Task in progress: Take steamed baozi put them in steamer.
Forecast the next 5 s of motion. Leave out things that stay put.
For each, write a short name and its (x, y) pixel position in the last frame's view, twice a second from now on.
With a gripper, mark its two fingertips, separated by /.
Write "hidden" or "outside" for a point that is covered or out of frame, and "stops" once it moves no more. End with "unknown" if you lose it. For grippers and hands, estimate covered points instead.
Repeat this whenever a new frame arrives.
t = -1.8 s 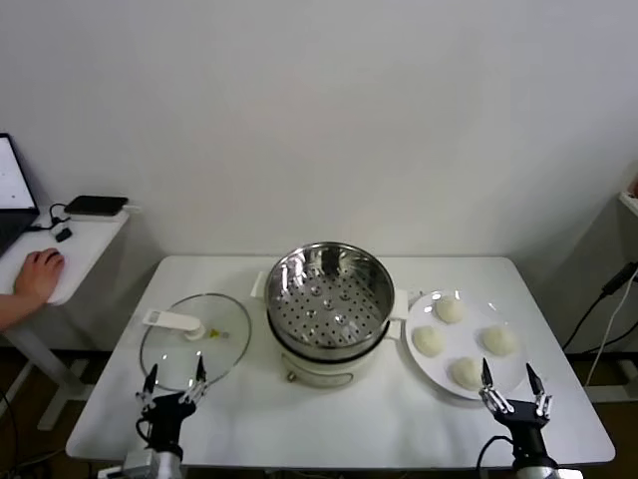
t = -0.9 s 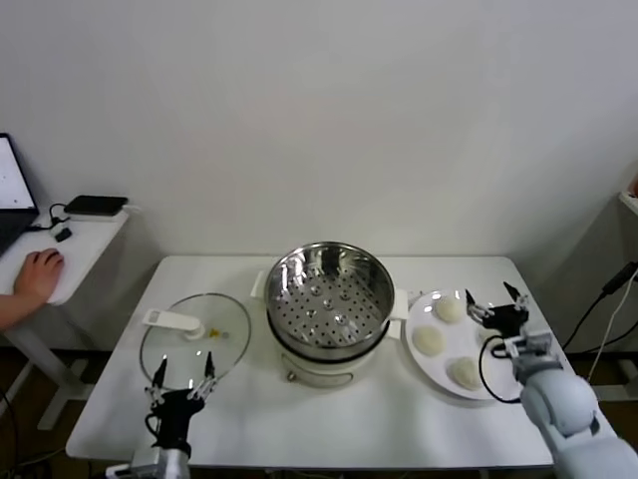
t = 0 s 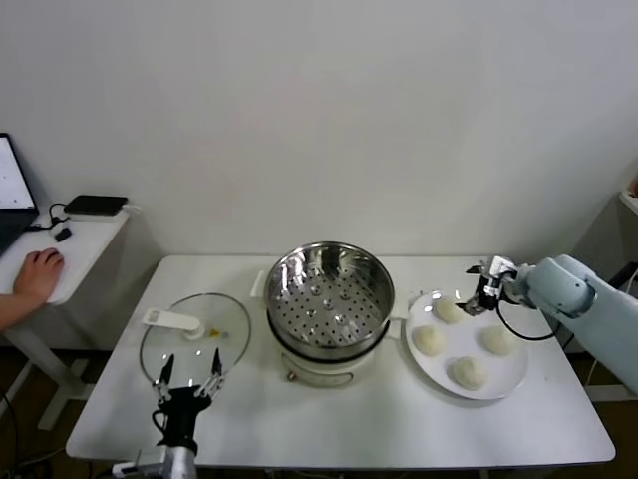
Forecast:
white baozi: (450, 309) (450, 309) (450, 309) (450, 309) (450, 309) (449, 307) (418, 278) (388, 249) (361, 241) (338, 263) (330, 274)
robot's right gripper: (468, 278)/(459, 311) (459, 278)/(460, 310) (452, 278)/(459, 309) (450, 286)/(458, 315) (449, 289)/(456, 318) (450, 291)/(455, 314) (442, 263)/(451, 287) (393, 214)/(413, 237) (327, 234)/(356, 247) (315, 260)/(343, 266) (320, 266)/(348, 270)

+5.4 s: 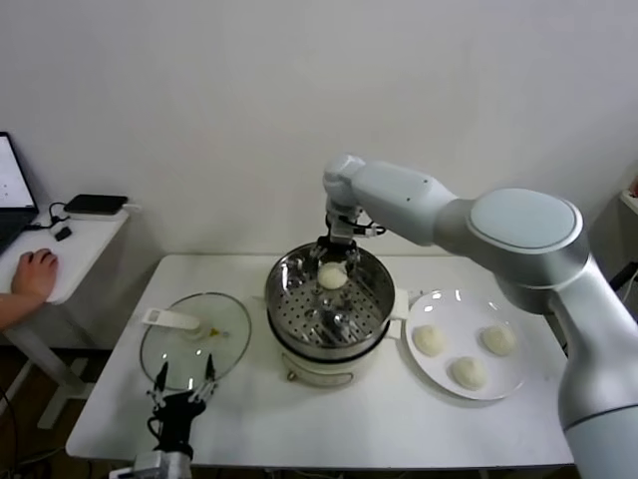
white baozi: (428, 340) (428, 340) (428, 340) (428, 340) (428, 340) (428, 340) (428, 340) (427, 325) (426, 305) (383, 299) (339, 292)
robot's right gripper: (316, 262)/(349, 268) (324, 259)/(361, 269) (380, 257)/(414, 282) (434, 281)/(453, 315) (436, 300)/(448, 334) (432, 316)/(441, 349) (427, 321)/(434, 352) (427, 320)/(434, 346) (423, 283)/(432, 310) (386, 245)/(395, 273) (325, 253)/(333, 280)

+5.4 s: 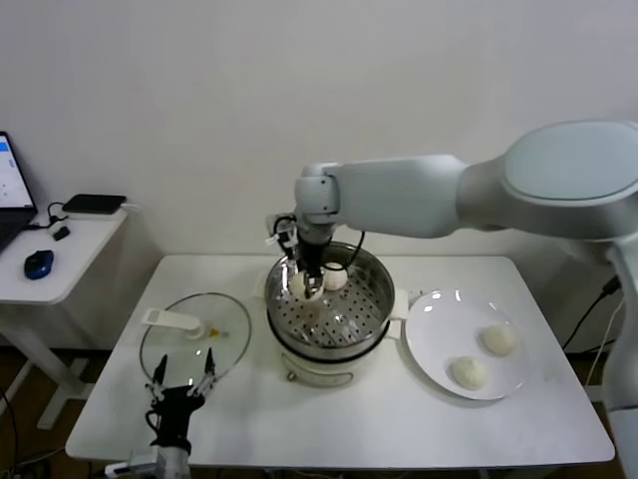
white baozi: (305, 286) (299, 291) (294, 295) stops
white baozi: (469, 372) (469, 372) (469, 372) (469, 372) (469, 372) (469, 372) (469, 372) (468, 372) (468, 366) (446, 304) (387, 290)
robot's right gripper: (300, 270)/(307, 296) (291, 277)/(299, 303) (309, 263)/(320, 296) (411, 257)/(425, 290) (469, 302)/(484, 337) (477, 335)/(490, 371) (466, 345)/(478, 381) (463, 352)/(473, 381) (462, 349)/(471, 373) (436, 287)/(449, 310) (370, 274)/(394, 293)

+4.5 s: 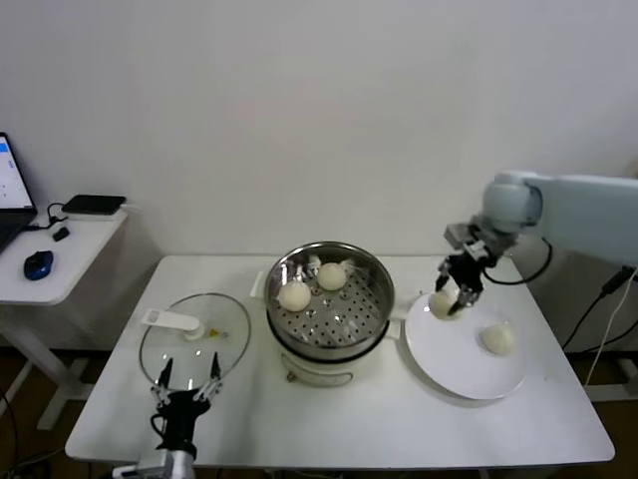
white baozi: (446, 304) (387, 290) (347, 310) (331, 321) (324, 322) (317, 323) stops
robot's right gripper: (436, 287)/(449, 310) (370, 274)/(394, 293) (330, 308)/(358, 318) (306, 317)/(331, 325) (308, 308)/(346, 321) (401, 257)/(432, 283) (485, 275)/(508, 306) (508, 305)/(526, 339) (507, 314)/(520, 348) (499, 317)/(511, 350) (498, 321)/(507, 344)

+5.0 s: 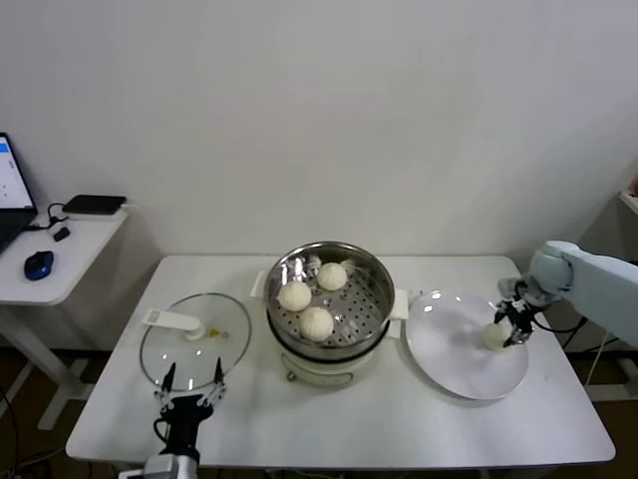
white baozi: (498, 336) (455, 301) (411, 266) (381, 273) (360, 291) (353, 300) stops
robot's right gripper: (498, 321)/(507, 344) (472, 286)/(483, 309) (421, 243)/(431, 269) (376, 254)/(384, 280) (361, 276)/(368, 301) (355, 279)/(364, 311) (359, 251)/(364, 288) (373, 209)/(358, 244) (408, 212)/(378, 238) (442, 244)/(402, 254) (467, 311)/(424, 311)

